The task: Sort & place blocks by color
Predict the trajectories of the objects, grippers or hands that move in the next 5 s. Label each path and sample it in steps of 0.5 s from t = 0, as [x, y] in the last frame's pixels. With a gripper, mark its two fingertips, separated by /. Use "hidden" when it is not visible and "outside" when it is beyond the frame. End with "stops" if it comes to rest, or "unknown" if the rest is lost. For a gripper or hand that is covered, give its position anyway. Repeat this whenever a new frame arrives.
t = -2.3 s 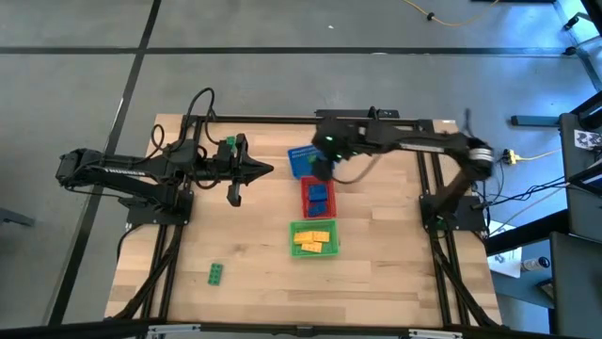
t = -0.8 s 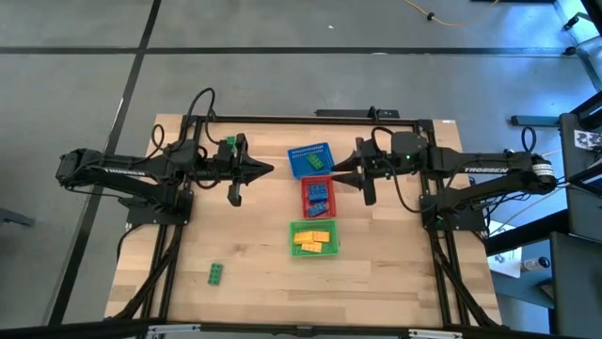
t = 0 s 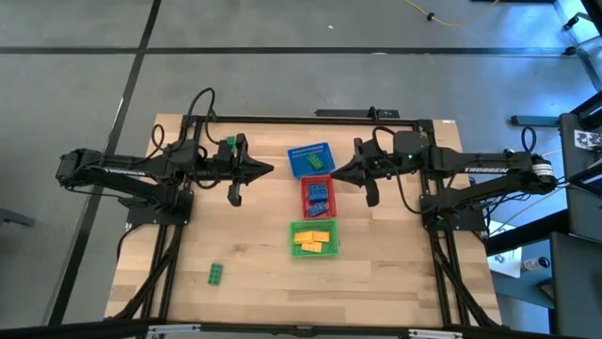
green toy brick: [230, 144] hidden hidden [230, 144] hidden hidden hidden hidden hidden [258, 128] [269, 154]
robot's left gripper: [273, 168]/[273, 168] [273, 155]/[274, 165] [272, 148]/[274, 163] [247, 116]/[259, 122] [222, 139]/[235, 139] [224, 147]/[236, 147] [224, 148]/[236, 148] [227, 150]/[238, 150] [234, 150]/[241, 150] [258, 128]/[262, 131] [271, 166]/[272, 173]

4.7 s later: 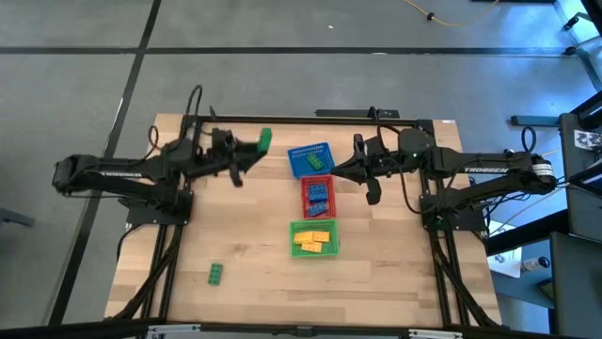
green toy brick: [264, 140] [273, 164] [279, 166] [291, 163] [303, 160] [308, 161] [309, 165] [307, 166] stops
robot's left gripper: [264, 143]/[266, 149] [274, 168]/[275, 176] [278, 169]/[280, 177] [299, 163]/[302, 170] [302, 158]/[305, 164] [300, 160]/[303, 166] [300, 163]/[303, 169] [300, 164]/[304, 171] [300, 165]/[304, 172] [301, 139]/[304, 147] [295, 133]/[296, 144]

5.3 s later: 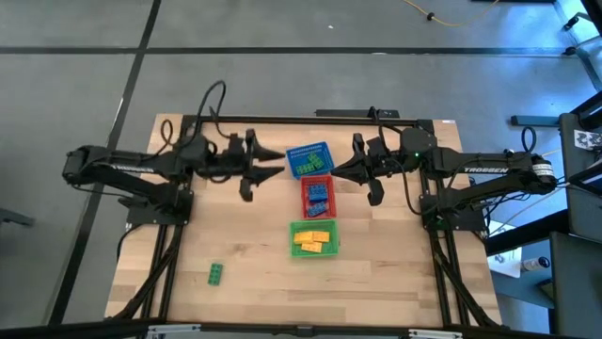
robot's left gripper: [285, 155]/[285, 166] [282, 163]/[281, 170] [281, 164]/[281, 164] [281, 164]/[281, 164] [281, 160]/[281, 165] [281, 155]/[282, 167] [252, 195]/[255, 205] [208, 245]/[218, 251] [208, 269]/[219, 273] stops

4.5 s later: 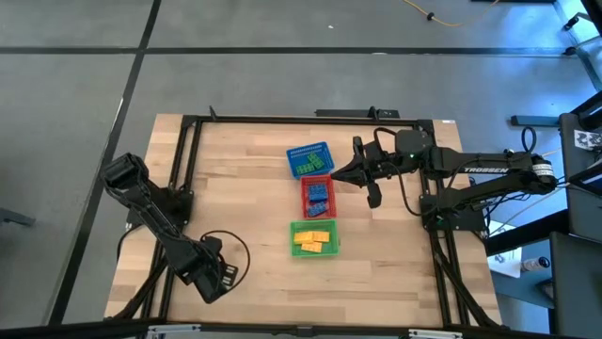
green toy brick: hidden hidden hidden hidden hidden hidden hidden [266, 208] [274, 174] [282, 155] [284, 157]
robot's left gripper: [209, 269]/[219, 272] [207, 269]/[218, 272] [211, 270]/[221, 272] [213, 271]/[223, 274] [213, 272]/[223, 274] [215, 273]/[223, 275] [208, 265]/[214, 268] [246, 223]/[246, 228] [287, 165]/[285, 173] [288, 151]/[286, 159] [289, 150]/[287, 158]

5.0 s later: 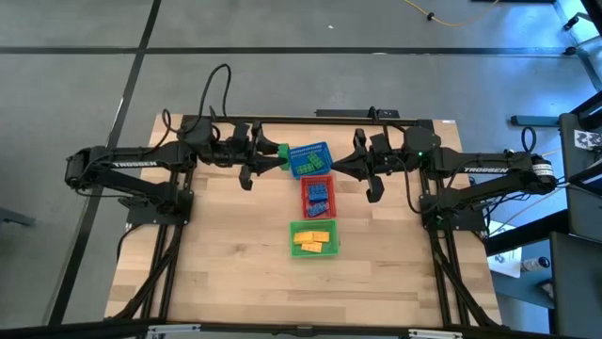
green toy brick: [284, 157] [300, 149] [306, 150] [306, 155] [304, 156] stops
robot's left gripper: [289, 150]/[287, 158] [304, 147]/[306, 153] [312, 143]/[315, 148] [307, 150]/[309, 156] [303, 153]/[305, 159] [303, 152]/[306, 160] [303, 146]/[308, 158] [309, 128]/[312, 142] [277, 157]/[277, 168] [271, 165]/[271, 166] [269, 168]/[269, 168]

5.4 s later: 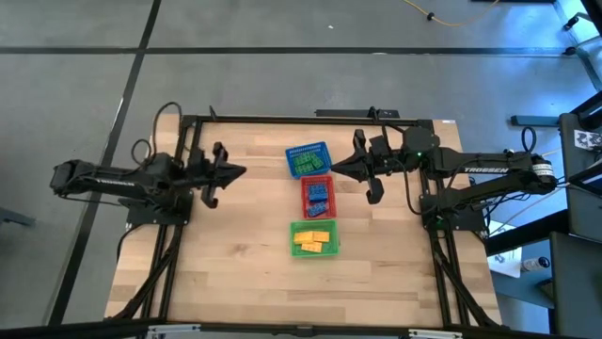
robot's left gripper: [247, 169]/[247, 169] [229, 172]/[229, 172] [237, 186]/[237, 186] [238, 191]/[238, 191] stops
robot's right gripper: [332, 168]/[332, 168] [332, 168]/[332, 168] [331, 169]/[331, 169] [331, 171]/[331, 171] [350, 182]/[350, 182] [374, 190]/[374, 190] [384, 193]/[384, 193] [392, 186]/[392, 186] [378, 184]/[378, 184] [377, 190]/[377, 189] [377, 190]/[377, 189]

